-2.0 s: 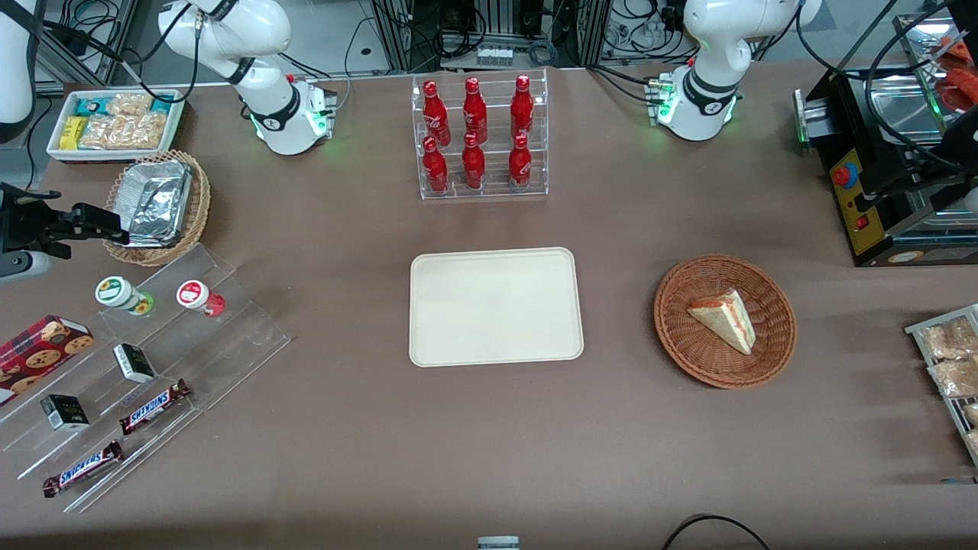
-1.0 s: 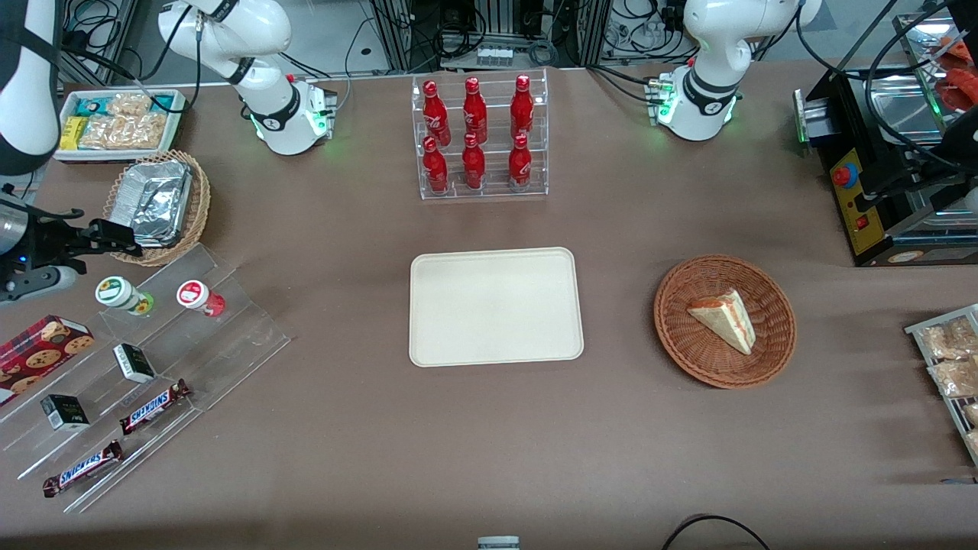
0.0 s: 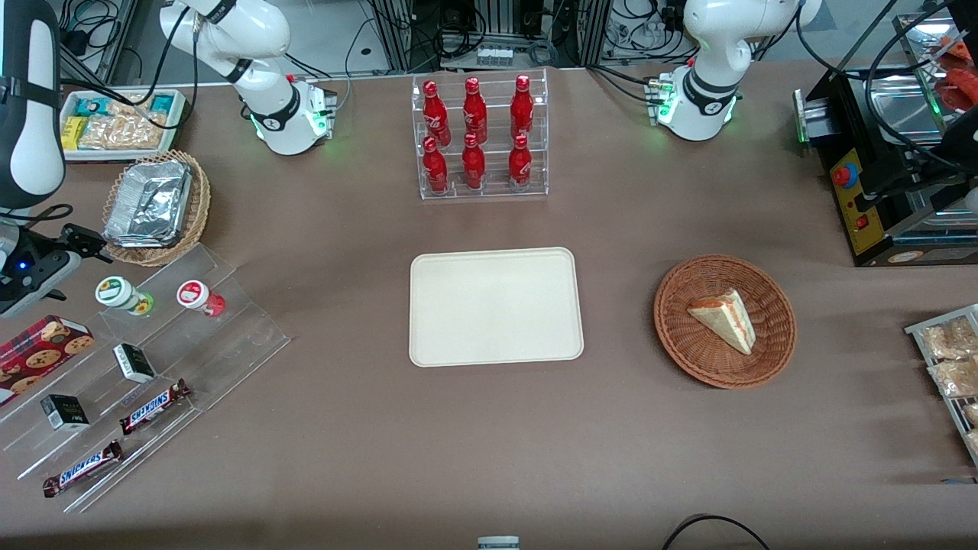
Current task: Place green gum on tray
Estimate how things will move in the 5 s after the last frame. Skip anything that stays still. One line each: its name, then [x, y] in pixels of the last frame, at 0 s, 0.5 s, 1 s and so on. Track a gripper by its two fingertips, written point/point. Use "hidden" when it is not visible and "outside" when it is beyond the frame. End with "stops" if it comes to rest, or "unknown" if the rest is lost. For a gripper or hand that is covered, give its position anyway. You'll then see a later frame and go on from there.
green gum bottle with white lid: [124, 296] [124, 296] [124, 296] [124, 296] [124, 296] [124, 296] [123, 289] [159, 283] [196, 277] hidden hidden
gripper: [64, 295]/[107, 261] [78, 300]/[118, 266] [84, 303]/[124, 270] [91, 306]/[130, 274] [104, 305]/[131, 282] [107, 304]/[130, 284] [105, 297]/[128, 275] [137, 291]/[160, 269] [190, 278]/[215, 260] [264, 276]/[290, 262] [348, 281]/[376, 274]

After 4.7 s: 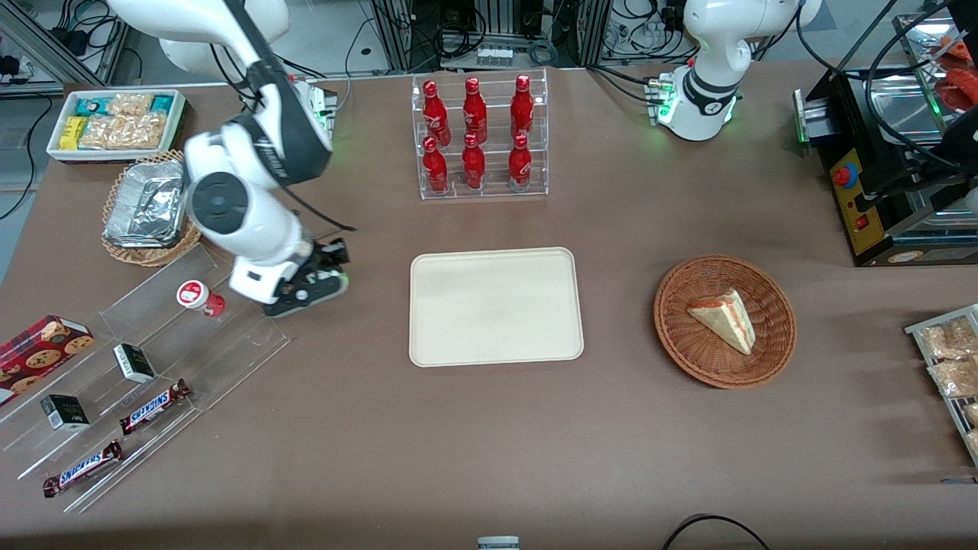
gripper: [312, 279]/[339, 269] [379, 286]/[406, 282] [431, 294]/[458, 294] [470, 293]/[495, 294] [474, 298]/[499, 298] [467, 298]/[506, 298] [466, 301]/[507, 300] [442, 283]/[486, 276] [394, 281]/[440, 269] [344, 285]/[393, 275] [257, 289]/[308, 286]

